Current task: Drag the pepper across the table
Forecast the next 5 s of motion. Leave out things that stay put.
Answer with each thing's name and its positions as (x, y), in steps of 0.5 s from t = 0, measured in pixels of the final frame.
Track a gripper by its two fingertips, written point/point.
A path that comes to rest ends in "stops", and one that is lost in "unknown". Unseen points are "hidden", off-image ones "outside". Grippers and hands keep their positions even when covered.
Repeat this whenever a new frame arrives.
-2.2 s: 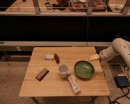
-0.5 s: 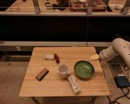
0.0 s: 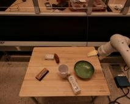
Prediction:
dark red pepper: (57, 58) (57, 58) (57, 58) (57, 58) (57, 58) (57, 58) (57, 58) (57, 58) (57, 58) (59, 57) (59, 57)
robot's right gripper: (98, 58)/(87, 57) (83, 44)/(72, 47) (81, 44)/(71, 48) (79, 44)/(68, 49) (67, 47)/(57, 53) (65, 49)/(55, 53) (66, 49)/(55, 54) (65, 53)/(55, 58) (64, 56)/(53, 60) (62, 57)/(56, 59) (60, 57)/(57, 58)

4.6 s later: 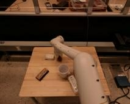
dark red pepper: (59, 57) (59, 57) (61, 56) (64, 55) (66, 56) (69, 56) (72, 56) (75, 56) (77, 56) (80, 57) (82, 57)
robot's right gripper: (61, 57)/(56, 59) (60, 57)/(57, 58) (61, 56)/(58, 57) (64, 56)/(61, 56) (66, 56)/(63, 57) (69, 57)/(66, 57) (73, 56)/(70, 56) (75, 56)/(72, 57) (78, 57)/(75, 57) (80, 58)/(76, 58) (85, 57)/(78, 57)

